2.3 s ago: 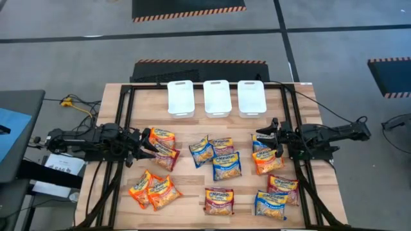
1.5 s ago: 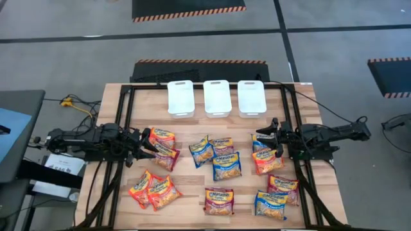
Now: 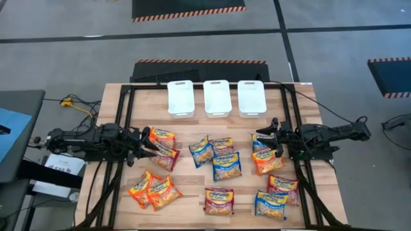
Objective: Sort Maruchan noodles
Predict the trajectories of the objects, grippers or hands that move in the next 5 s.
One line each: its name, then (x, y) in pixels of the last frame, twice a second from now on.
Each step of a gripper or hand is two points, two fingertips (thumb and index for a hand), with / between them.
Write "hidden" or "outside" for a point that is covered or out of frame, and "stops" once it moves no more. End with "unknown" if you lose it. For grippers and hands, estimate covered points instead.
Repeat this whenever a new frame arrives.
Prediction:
robot's left gripper: (160, 150)/(157, 155) (161, 147)/(159, 151) (162, 141)/(161, 146) (162, 137)/(161, 142) stops
robot's right gripper: (257, 139)/(256, 131) (257, 139)/(256, 131) (258, 138)/(257, 130) (271, 127)/(269, 117) (282, 118)/(281, 106) (257, 126)/(257, 113) (236, 142)/(237, 132) (229, 156)/(229, 146) (228, 163)/(228, 154) (229, 159)/(229, 159) (230, 162)/(230, 162)

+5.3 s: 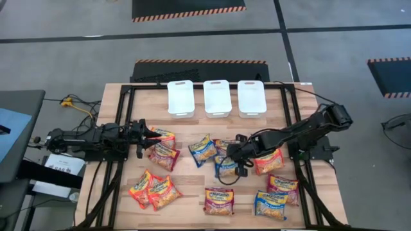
blue Maruchan noodle packet: (227, 166) (227, 157) (223, 137) (220, 110) (216, 84) (213, 82) (213, 82) (215, 80) (213, 87) stops
human hand: outside outside outside outside (241, 227)/(248, 223) (236, 223)/(243, 218) (235, 220)/(242, 215) (236, 220)/(243, 214) (233, 221)/(240, 217) (234, 218)/(242, 213) (231, 225)/(240, 219)
robot's right gripper: (231, 160)/(231, 160) (232, 152)/(232, 152) (229, 131)/(229, 131) (225, 90)/(225, 89) (220, 75)/(220, 75) (216, 82)/(216, 81) (216, 80)/(216, 80) (217, 77)/(217, 76) (216, 86)/(216, 85) (217, 86)/(218, 82) (215, 87)/(217, 80)

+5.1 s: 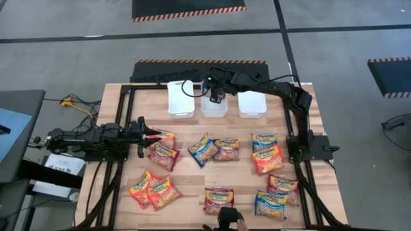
human hand: (231, 226)/(240, 220) (234, 230)/(242, 228) outside outside outside outside outside outside outside outside outside
robot's left gripper: (162, 134)/(162, 139) (161, 128)/(161, 133) (154, 119)/(155, 125) (160, 117)/(161, 123) (167, 135)/(167, 142) (169, 142)/(168, 148) (171, 148)/(170, 154) (169, 154)/(169, 157) stops
robot's right gripper: (214, 87)/(216, 80) (219, 89)/(222, 82) (219, 94)/(222, 86) (223, 100)/(225, 92) (225, 106)/(227, 97) (225, 106)/(227, 97) (225, 106)/(227, 97) (225, 103)/(228, 95) (227, 96)/(230, 88) (230, 88)/(234, 80) (224, 113)/(227, 105)

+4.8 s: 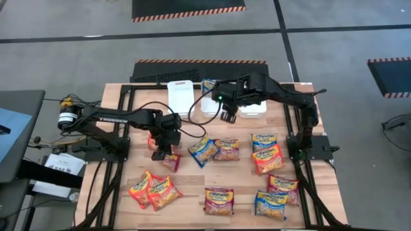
maroon Maruchan noodle packet: (167, 158) (165, 157) (164, 157) (164, 157) (162, 159) (164, 164) (173, 162) (180, 162) (183, 162) (186, 161) (193, 159)
robot's left gripper: (171, 155)/(171, 155) (169, 150)/(169, 150) (170, 143)/(169, 149) (165, 147)/(165, 153) (164, 152)/(163, 158) (164, 159)/(164, 159) (175, 155)/(175, 155) (181, 155)/(181, 155) (182, 156)/(182, 156) (183, 156)/(183, 156) (186, 156)/(186, 156)
robot's right gripper: (226, 105)/(228, 97) (223, 121)/(225, 113) (223, 122)/(225, 113) (223, 121)/(225, 112) (222, 120)/(224, 113) (223, 124)/(224, 119) (227, 145)/(229, 140) (217, 163)/(219, 158) (206, 160)/(208, 153) (197, 163)/(201, 152) (196, 162)/(200, 151)

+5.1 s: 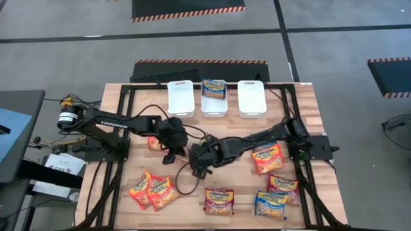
maroon Maruchan noodle packet: (195, 159) (195, 159) (194, 158) (193, 158) (192, 158) (204, 142) (225, 117) (245, 91) (250, 87) stops
robot's left gripper: (186, 156)/(186, 156) (187, 155)/(187, 155) (187, 156)/(187, 156) (188, 155)/(188, 155) (189, 150)/(189, 150) (179, 135)/(179, 135) (174, 130)/(174, 130) (176, 126)/(176, 126) (174, 113)/(174, 113) (172, 106)/(172, 106) (172, 106)/(172, 106)
robot's right gripper: (195, 162)/(199, 151) (192, 162)/(196, 152) (190, 162)/(195, 153) (192, 162)/(194, 157) (197, 159)/(197, 159) (199, 150)/(199, 150) (224, 112)/(224, 112) (252, 87)/(252, 87) (254, 84)/(254, 84) (252, 88)/(253, 86) (253, 87)/(255, 80)

